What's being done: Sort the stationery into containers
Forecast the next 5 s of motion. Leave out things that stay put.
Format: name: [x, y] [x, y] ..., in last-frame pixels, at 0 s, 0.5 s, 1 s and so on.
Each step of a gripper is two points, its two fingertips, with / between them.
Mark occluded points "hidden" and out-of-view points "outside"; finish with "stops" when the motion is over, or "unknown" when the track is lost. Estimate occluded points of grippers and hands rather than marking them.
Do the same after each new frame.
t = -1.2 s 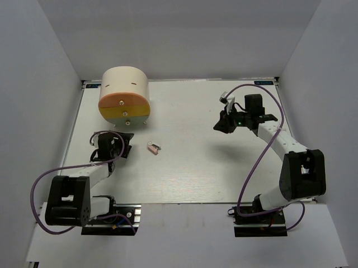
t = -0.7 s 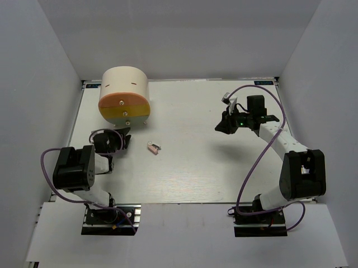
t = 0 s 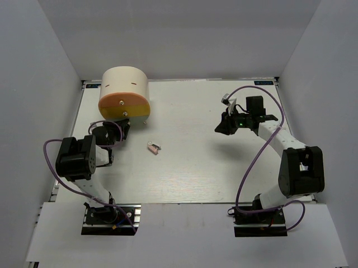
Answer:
robot's left gripper: [129, 125]/[128, 119] [129, 124]/[129, 120] [129, 124]/[129, 120] [130, 126]/[130, 124] [130, 135]/[131, 130] [127, 140]/[132, 130] [123, 156]/[130, 147] [123, 162]/[131, 152] stops
robot's right gripper: [215, 130]/[217, 128] [215, 129]/[217, 128] [215, 130]/[217, 128] [211, 137]/[217, 126] [197, 136]/[201, 124] [171, 148]/[176, 135] [153, 148]/[159, 135] [150, 153]/[157, 142] [153, 148]/[156, 143] [137, 119]/[139, 113] [138, 120]/[141, 110]

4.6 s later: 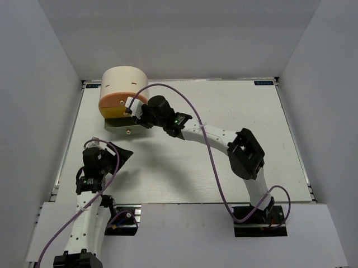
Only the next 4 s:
robot's left gripper: [124, 161]/[132, 152] [124, 162]/[132, 153] [127, 159]/[132, 152] [126, 149]/[131, 140] [126, 133]/[130, 124] [126, 130]/[130, 121] [127, 128]/[131, 119] [128, 127]/[131, 119] [128, 135]/[137, 128]
robot's right gripper: [137, 119]/[139, 113] [137, 120]/[142, 109] [142, 116]/[142, 116] [180, 121]/[185, 114] [200, 122]/[206, 116] [204, 124]/[210, 118] [205, 124]/[211, 118] [206, 124]/[212, 118] [208, 128]/[221, 117]

